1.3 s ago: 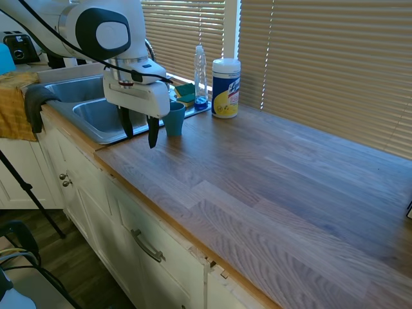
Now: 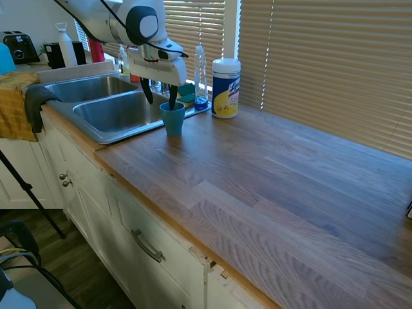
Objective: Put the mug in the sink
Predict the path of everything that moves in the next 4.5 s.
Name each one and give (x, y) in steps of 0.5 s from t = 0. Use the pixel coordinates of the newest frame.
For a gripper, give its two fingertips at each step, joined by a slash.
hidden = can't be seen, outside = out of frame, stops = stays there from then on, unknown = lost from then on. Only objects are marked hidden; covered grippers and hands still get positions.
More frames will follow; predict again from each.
teal mug: (173, 118) (173, 118) (173, 118) (173, 118) (170, 115) (156, 111) (148, 109) hidden hidden hidden
gripper: (172, 106)/(153, 100) (176, 120)/(158, 114) (173, 119)/(159, 115) (170, 120)/(163, 118) (165, 113)/(165, 113) (146, 94)/(145, 94) (146, 119)/(146, 119) (148, 135)/(148, 135) (149, 138)/(149, 138) (152, 132)/(147, 131)

